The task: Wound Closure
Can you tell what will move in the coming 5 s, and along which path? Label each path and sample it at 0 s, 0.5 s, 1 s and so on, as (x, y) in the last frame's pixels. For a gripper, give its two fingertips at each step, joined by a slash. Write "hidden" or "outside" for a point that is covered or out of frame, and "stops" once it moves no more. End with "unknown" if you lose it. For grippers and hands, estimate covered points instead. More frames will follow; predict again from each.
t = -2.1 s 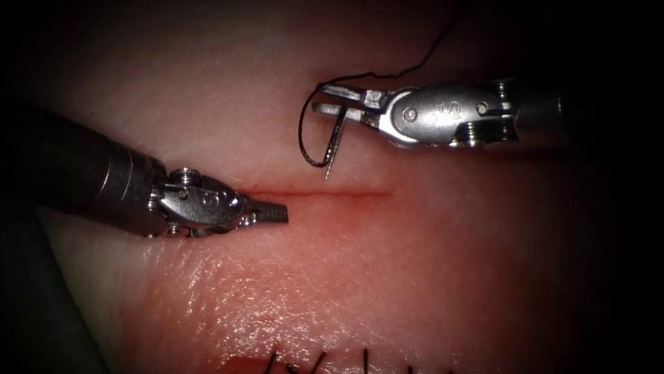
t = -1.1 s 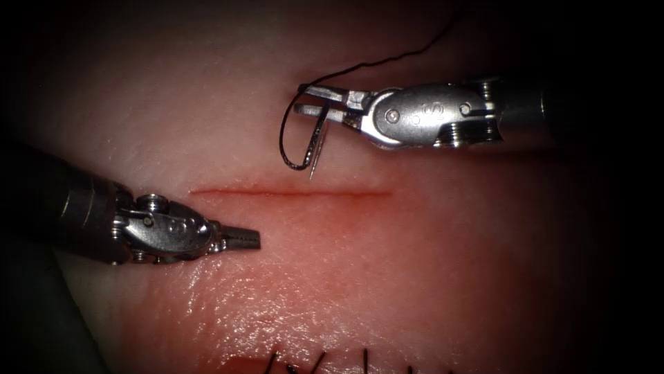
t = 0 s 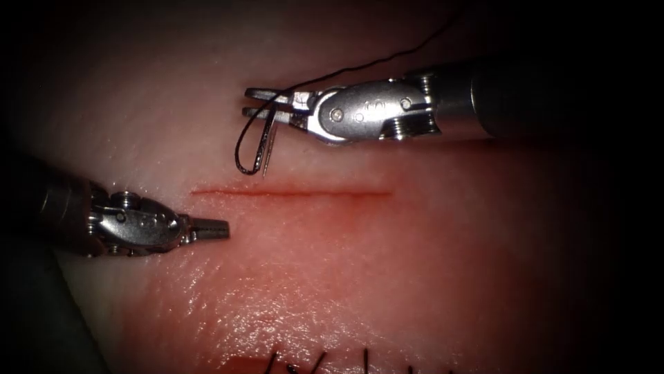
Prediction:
curved suture needle: (266, 141) (250, 151) (241, 156) (238, 166) (235, 181) (231, 196) (228, 203) (222, 196) (225, 182) (223, 156) (220, 125)
black suture thread: (326, 77) (317, 80) (311, 81) (310, 87) (307, 96) (305, 105) (303, 108) (297, 105) (298, 101) (303, 94) (312, 83)
left gripper: (228, 224)/(228, 234) (231, 234)/(231, 243) (229, 238)/(230, 247) (228, 238)/(229, 247) (228, 236)/(229, 246) (229, 234)/(230, 244) (229, 234)/(230, 244) (230, 232)/(231, 242) (232, 227)/(233, 236) (233, 235)/(234, 244) (231, 240)/(232, 249)
right gripper: (246, 92)/(244, 112) (224, 99)/(222, 118) (211, 97)/(210, 117) (209, 107)/(208, 126) (208, 125)/(206, 143) (207, 143)/(204, 160) (208, 155)/(205, 172) (206, 155)/(203, 171) (211, 144)/(207, 160) (205, 131)/(201, 144) (200, 121)/(196, 130)

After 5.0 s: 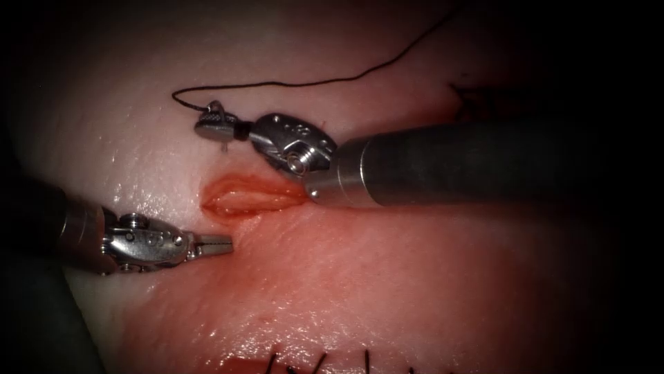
curved suture needle: (220, 125) (212, 128) (194, 137) (192, 139) (195, 133) (202, 127) (208, 150) (204, 169) (203, 176) (207, 185) (211, 189)
black suture thread: (312, 83) (307, 85) (294, 89) (291, 89) (292, 88) (295, 87) (303, 88) (306, 89) (305, 91) stops
right gripper: (200, 121)/(196, 130) (191, 125)/(187, 136) (182, 127)/(184, 140) (174, 123)/(177, 137) (175, 124)/(176, 136) (180, 130)/(180, 138) (191, 148)/(190, 155) (190, 160)/(188, 166) (186, 163)/(184, 170) (188, 166)/(186, 174) (193, 152)/(191, 168)

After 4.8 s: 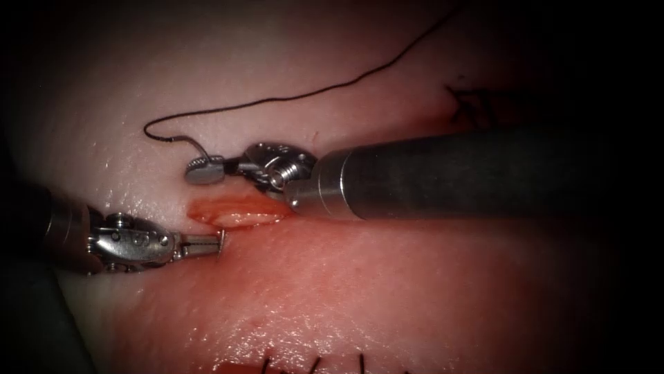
curved suture needle: (210, 191) (214, 185) (217, 182) (216, 181) (213, 176) (211, 187) (214, 203) (215, 207) (214, 207) (215, 201) (218, 193)
right gripper: (189, 168)/(187, 177) (200, 127)/(198, 155) (199, 106)/(198, 147) (187, 112)/(187, 149) (189, 116)/(186, 133) (178, 145)/(176, 153) (188, 162)/(185, 171) (193, 170)/(190, 178) (195, 167)/(186, 185) (198, 157)/(187, 183) (204, 144)/(195, 171)

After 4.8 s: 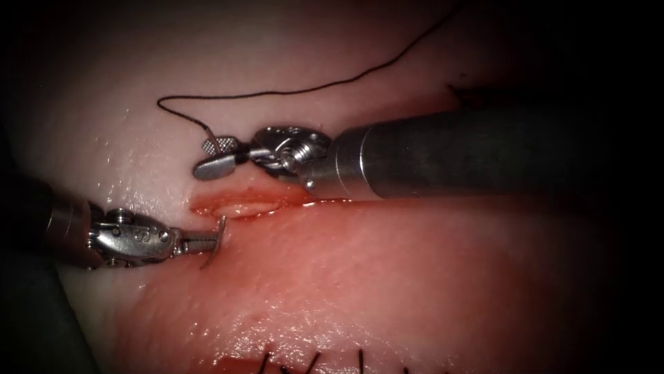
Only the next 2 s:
left gripper: (218, 235)/(219, 246) (219, 235)/(220, 246) (217, 225)/(220, 250) (214, 212)/(220, 255) (227, 203)/(233, 268)
right gripper: (202, 146)/(194, 173) (206, 140)/(197, 167) (218, 130)/(211, 156) (232, 117)/(226, 143) (262, 112)/(257, 137)

